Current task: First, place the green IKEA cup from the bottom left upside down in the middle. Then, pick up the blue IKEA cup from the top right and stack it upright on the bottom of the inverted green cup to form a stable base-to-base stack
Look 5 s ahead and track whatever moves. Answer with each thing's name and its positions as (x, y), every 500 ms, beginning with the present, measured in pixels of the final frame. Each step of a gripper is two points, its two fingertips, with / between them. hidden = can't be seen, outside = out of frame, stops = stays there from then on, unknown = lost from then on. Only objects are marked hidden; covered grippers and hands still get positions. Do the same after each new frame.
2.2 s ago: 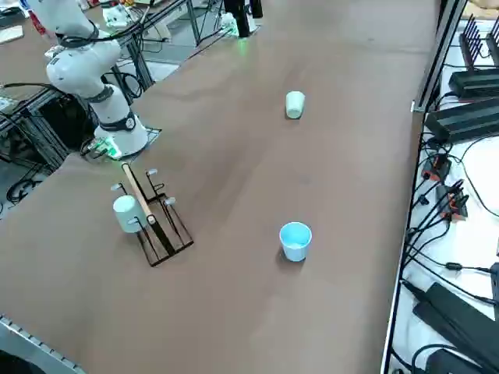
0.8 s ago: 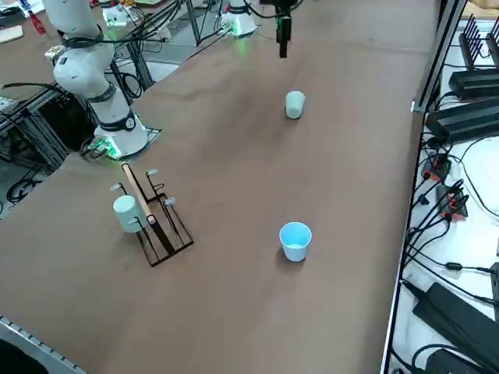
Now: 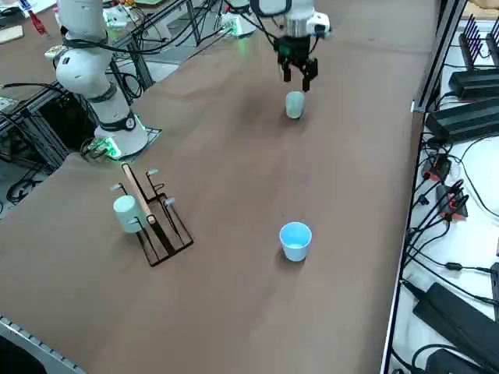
pale green cup: (295, 104) (295, 104) (295, 104) (295, 104) (295, 104) (295, 104) (296, 103) (298, 101) (296, 101) (289, 104) (281, 108)
gripper: (306, 89)/(288, 80) (305, 102)/(283, 96) (306, 106)/(283, 102) (306, 107)/(283, 104) (305, 110)/(283, 108) (305, 112)/(284, 109) (305, 112)/(284, 110) (305, 111)/(285, 109) (313, 103)/(292, 101) (306, 114)/(284, 106) (289, 119)/(269, 107)

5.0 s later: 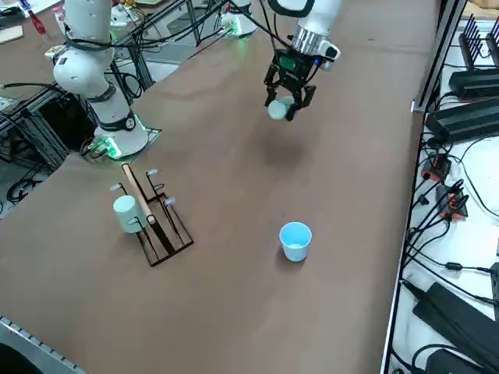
pale green cup: (281, 108) (267, 124) (257, 137) (250, 146) (246, 154) (244, 158) (245, 161) stops
gripper: (289, 119)/(269, 107) (265, 131)/(252, 117) (254, 145)/(244, 131) (248, 152)/(239, 139) (244, 157)/(237, 144) (243, 160)/(235, 148) (244, 162)/(236, 148) (246, 161)/(238, 147) (252, 146)/(244, 134) (270, 125)/(260, 115) (280, 124)/(274, 109)

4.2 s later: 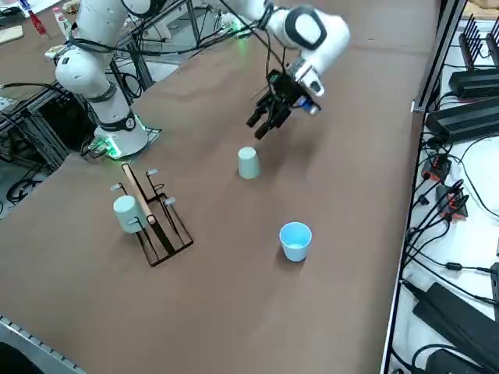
blue cup: (296, 241) (296, 241) (296, 241) (296, 241) (296, 241) (296, 241) (296, 241) (296, 241) (296, 241) (296, 241) (295, 227)
gripper: (258, 136)/(250, 125) (277, 121)/(268, 109) (286, 130)/(282, 112) (303, 128)/(300, 107) (309, 139)/(306, 117) (293, 166)/(287, 142) (289, 196)/(278, 173) (290, 220)/(277, 198) (301, 225)/(286, 206) (296, 234)/(285, 219) (290, 231)/(290, 230)

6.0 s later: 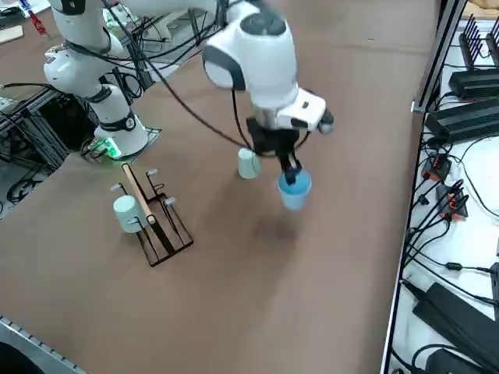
blue cup: (294, 189) (280, 165) (265, 141) (255, 131) (249, 135) (245, 138) stops
gripper: (289, 179)/(288, 178) (280, 134)/(279, 133) (264, 115)/(264, 114) (257, 126)/(257, 126) (252, 128)/(252, 127) (247, 131)/(247, 131) (247, 132)/(247, 131) (246, 132)/(247, 132) (246, 133)/(246, 132) (246, 133)/(246, 132) (244, 138)/(247, 130)

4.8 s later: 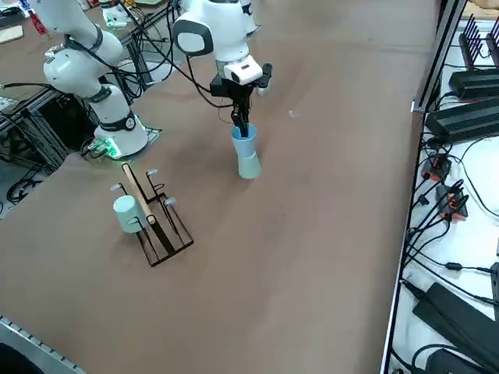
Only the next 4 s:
gripper: (246, 135)/(246, 132) (243, 140)/(247, 128) (242, 140)/(247, 124) (247, 134)/(252, 118) (248, 125)/(253, 109) (249, 121)/(254, 104) (253, 94)/(260, 77) (251, 64)/(261, 45) (247, 46)/(259, 27)

